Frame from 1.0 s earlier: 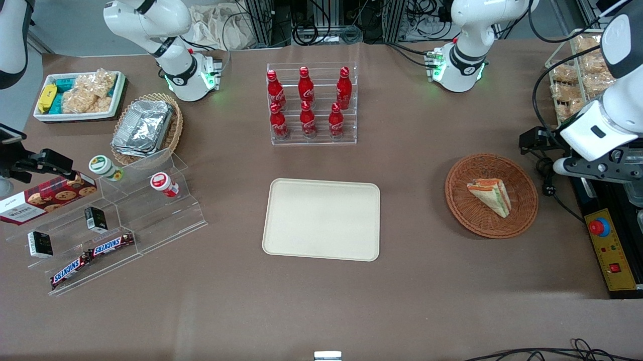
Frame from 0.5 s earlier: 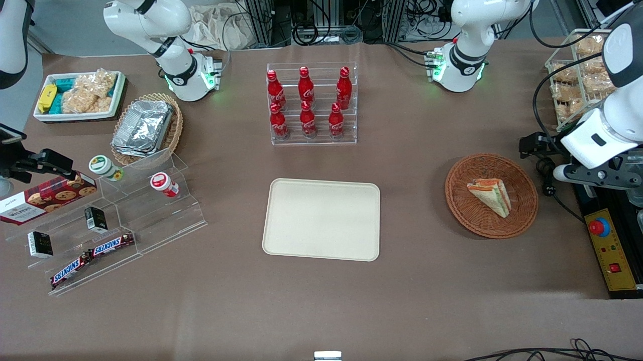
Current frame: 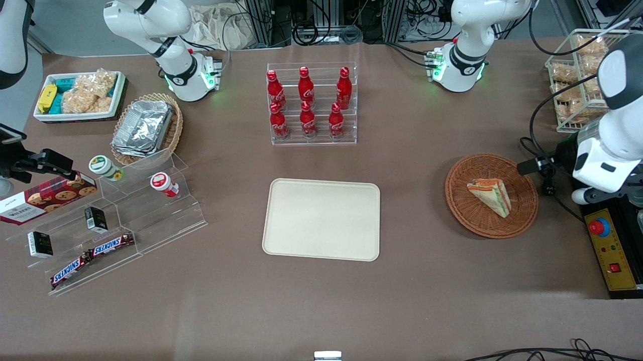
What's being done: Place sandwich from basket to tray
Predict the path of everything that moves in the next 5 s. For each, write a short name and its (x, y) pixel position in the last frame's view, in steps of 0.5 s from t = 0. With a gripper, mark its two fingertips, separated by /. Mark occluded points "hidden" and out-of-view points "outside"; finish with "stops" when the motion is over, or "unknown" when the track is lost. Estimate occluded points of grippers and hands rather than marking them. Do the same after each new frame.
wrapped triangular sandwich: (490, 195) (490, 195) (490, 195) (490, 195) (490, 195) (497, 196) (493, 197) (455, 196) (398, 202) (372, 216) (364, 221)
gripper: (521, 177)/(554, 166) (506, 196)/(528, 178) (497, 197)/(514, 177) (493, 197)/(508, 178) (490, 201)/(501, 184) (497, 202)/(500, 194) (515, 201)/(518, 196) (472, 200)/(477, 195) (386, 201)/(392, 199) (357, 214)/(363, 214) (359, 216)/(366, 215)

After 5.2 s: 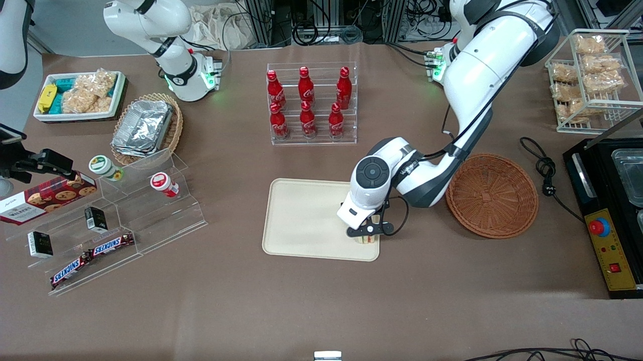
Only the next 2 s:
gripper: (356, 217)/(370, 215) (355, 227)/(384, 222) (407, 221)/(440, 212) (439, 190)/(475, 184) (498, 171)/(536, 170)

